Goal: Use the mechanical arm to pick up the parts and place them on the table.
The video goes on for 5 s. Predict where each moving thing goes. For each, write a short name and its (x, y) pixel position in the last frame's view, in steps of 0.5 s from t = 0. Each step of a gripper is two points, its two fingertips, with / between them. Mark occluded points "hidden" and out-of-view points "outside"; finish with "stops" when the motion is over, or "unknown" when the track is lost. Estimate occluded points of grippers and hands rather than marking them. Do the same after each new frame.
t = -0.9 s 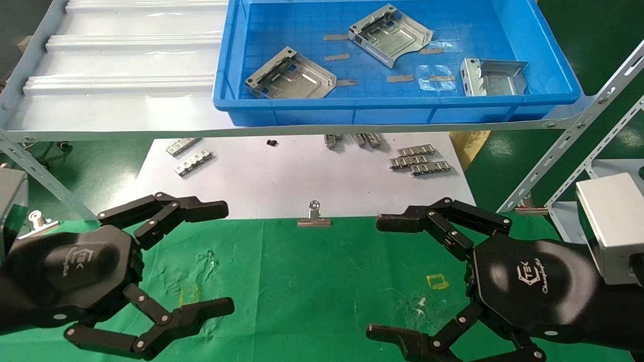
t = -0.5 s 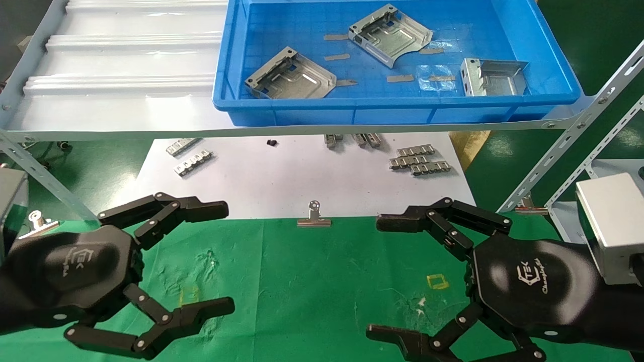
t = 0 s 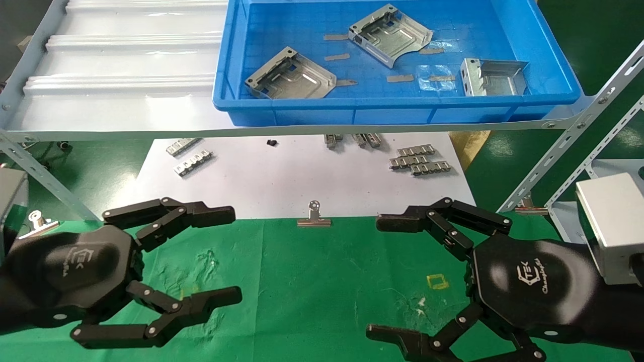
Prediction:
silver sheet-metal bracket: (390, 35) (390, 35) (390, 35) (390, 35) (390, 35) (389, 34) (388, 33) hidden (345, 2) (382, 157) (429, 294)
left gripper: (233, 214)/(240, 294) (243, 229)/(249, 270) (245, 236)/(248, 263) (246, 243)/(248, 255) (247, 245)/(248, 252) (247, 245)/(248, 252) (247, 245)/(248, 252) (247, 245)/(248, 252) (247, 243)/(248, 254) (243, 229)/(249, 270) (233, 214)/(240, 294)
right gripper: (378, 222)/(367, 332) (376, 211)/(363, 317) (361, 146)/(358, 213) (346, 81)/(353, 109) (342, 52)/(352, 62) (346, 47)/(353, 54) (350, 41)/(354, 46) (320, 12)/(323, 15) (317, 27)/(319, 32) (361, 200)/(362, 204) (421, 332)/(422, 337)

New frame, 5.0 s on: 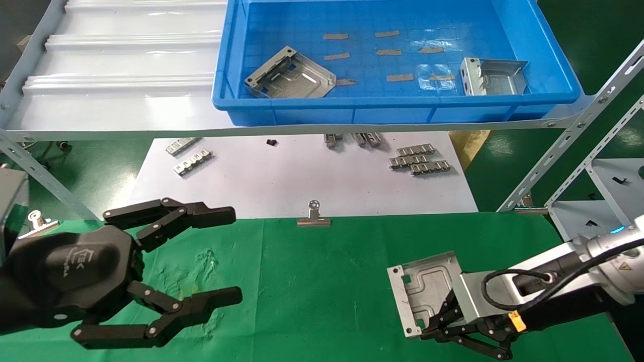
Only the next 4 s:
silver sheet-metal bracket: (429, 294) (437, 276) (444, 273) stops
left gripper: (233, 214)/(240, 294) (228, 210)/(234, 303) stops
right gripper: (421, 332)/(422, 337) (427, 308)/(427, 312) (437, 299)/(437, 304) (416, 257)/(417, 282) (411, 232)/(412, 281) (392, 217)/(388, 281) (380, 216)/(372, 286) (375, 214)/(365, 295) (377, 221)/(366, 324)

